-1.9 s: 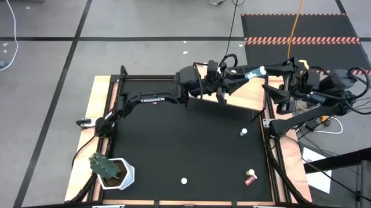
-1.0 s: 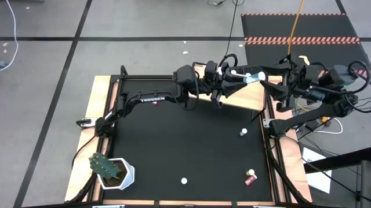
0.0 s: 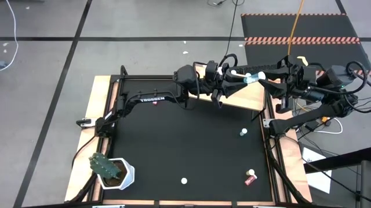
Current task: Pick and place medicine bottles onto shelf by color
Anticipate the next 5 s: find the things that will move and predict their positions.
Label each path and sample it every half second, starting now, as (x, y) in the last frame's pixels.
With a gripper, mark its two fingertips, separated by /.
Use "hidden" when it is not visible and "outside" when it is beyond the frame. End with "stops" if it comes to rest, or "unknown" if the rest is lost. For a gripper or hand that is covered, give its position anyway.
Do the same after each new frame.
blue medicine bottle: (254, 77) (247, 67) (229, 73) (230, 78) (231, 81) stops
robot's left gripper: (249, 80)/(248, 84) (236, 74)/(237, 86) (201, 51)/(208, 67) (184, 54)/(190, 67) (183, 57)/(188, 69) (184, 58)/(188, 68) (183, 60)/(187, 69) (161, 52)/(171, 59) (159, 60)/(169, 64) (151, 94)/(159, 97) (153, 103)/(159, 105)
robot's right gripper: (258, 80)/(258, 74) (247, 68)/(249, 63) (227, 72)/(229, 69) (227, 78)/(230, 76) (229, 78)/(232, 76) (228, 79)/(231, 77) (228, 80)/(233, 76) (237, 77)/(241, 74) (245, 75)/(246, 70) (242, 85)/(243, 80) (239, 84)/(241, 79)

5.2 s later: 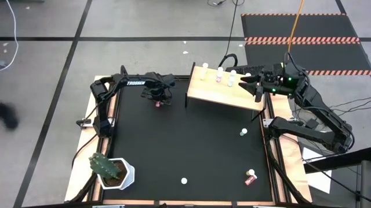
red medicine bottle: (158, 101) (159, 99) hidden (197, 87) (207, 95) (208, 96) (208, 96) (209, 94) (225, 86) (243, 85) (245, 85)
robot's left gripper: (154, 104)/(159, 105) (156, 99)/(159, 100) (173, 81)/(176, 84) (200, 86)/(201, 90) (211, 94)/(212, 99) (210, 96)/(211, 101) (210, 96)/(211, 100) (209, 94)/(210, 99) (206, 89)/(211, 100) stops
robot's right gripper: (239, 84)/(241, 79) (238, 81)/(238, 76) (227, 88)/(225, 83) (217, 89)/(215, 79) (208, 98)/(206, 88) (208, 96)/(207, 89) (208, 95)/(207, 91) (210, 92)/(209, 87) (226, 85)/(227, 81) (240, 84)/(242, 81) (243, 81)/(246, 78)

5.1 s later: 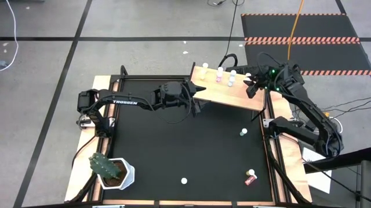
robot's left gripper: (206, 89)/(211, 101) (205, 86)/(210, 98) (205, 87)/(210, 99) (188, 83)/(196, 94) (192, 119)/(195, 131) (198, 143)/(202, 154) (220, 124)/(225, 133) (233, 114)/(237, 129) (228, 109)/(234, 123) (216, 116)/(220, 130) (206, 122)/(210, 136)
robot's right gripper: (243, 81)/(246, 78) (243, 84)/(246, 80) (243, 82)/(248, 77) (250, 81)/(254, 75) (256, 92)/(255, 84) (260, 112)/(257, 105) (262, 113)/(258, 106) (259, 126)/(257, 120) (249, 115)/(246, 109) (225, 144)/(222, 136) (235, 170)/(235, 164)

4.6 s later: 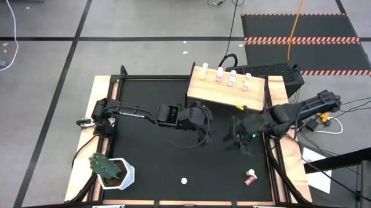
yellow medicine bottle: (250, 173) hidden (250, 173) (250, 173) (248, 172) (241, 165) (226, 146) (218, 141) (215, 139) (215, 137) (217, 125)
robot's left gripper: (213, 116)/(217, 131) (206, 123)/(209, 137) (211, 137)/(213, 151) (209, 142)/(211, 156) (209, 142)/(211, 156) (218, 141)/(220, 155) (215, 137)/(217, 152) (212, 138)/(215, 152) (213, 138)/(215, 150) (215, 138)/(216, 142) (217, 135)/(218, 139)
robot's right gripper: (225, 149)/(224, 141) (237, 174)/(238, 168) (253, 176)/(254, 169) (254, 176)/(253, 165) (252, 176)/(251, 171) (243, 170)/(243, 166) (223, 145)/(224, 141) (218, 147)/(219, 143) (218, 140)/(218, 136) (217, 140)/(217, 136) (224, 131)/(223, 124)

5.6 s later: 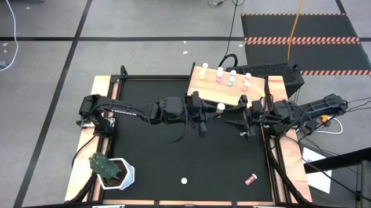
yellow medicine bottle: (220, 110) (220, 111) (220, 111) (218, 112) (217, 111) (217, 109) (208, 95) (197, 79) (200, 84) stops
robot's left gripper: (221, 109)/(222, 113) (221, 109)/(223, 114) (221, 110)/(222, 114) (220, 107)/(223, 116) (221, 107)/(223, 115) (221, 106)/(223, 111) (210, 80)/(213, 84) (198, 75)/(201, 78) (201, 79)/(203, 83) stops
robot's right gripper: (225, 120)/(224, 111) (217, 117)/(216, 108) (217, 115)/(216, 112) (215, 117)/(215, 113) (215, 117)/(215, 113) (215, 116)/(215, 109) (228, 107)/(232, 99) (234, 93)/(240, 86) (233, 89)/(239, 82) (233, 86)/(239, 80) (232, 86)/(238, 79)

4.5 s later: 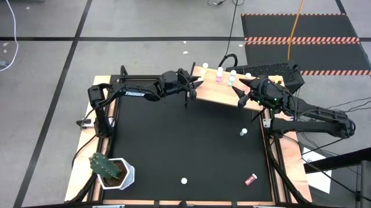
robot's left gripper: (201, 78)/(203, 82) (201, 79)/(203, 82) (201, 79)/(203, 82) (200, 77)/(205, 84) (190, 77)/(195, 88) (191, 115)/(196, 129) (177, 139)/(182, 155) (171, 147)/(173, 164) (183, 165)/(179, 182) (189, 181)/(184, 191) (187, 177)/(182, 186)
robot's right gripper: (233, 86)/(239, 80) (232, 86)/(238, 79) (232, 87)/(238, 80) (231, 88)/(237, 81) (229, 94)/(233, 87) (228, 108)/(229, 103) (221, 126)/(221, 120) (205, 165)/(206, 156) (197, 165)/(199, 157) (199, 164)/(202, 157) (200, 164)/(203, 157)

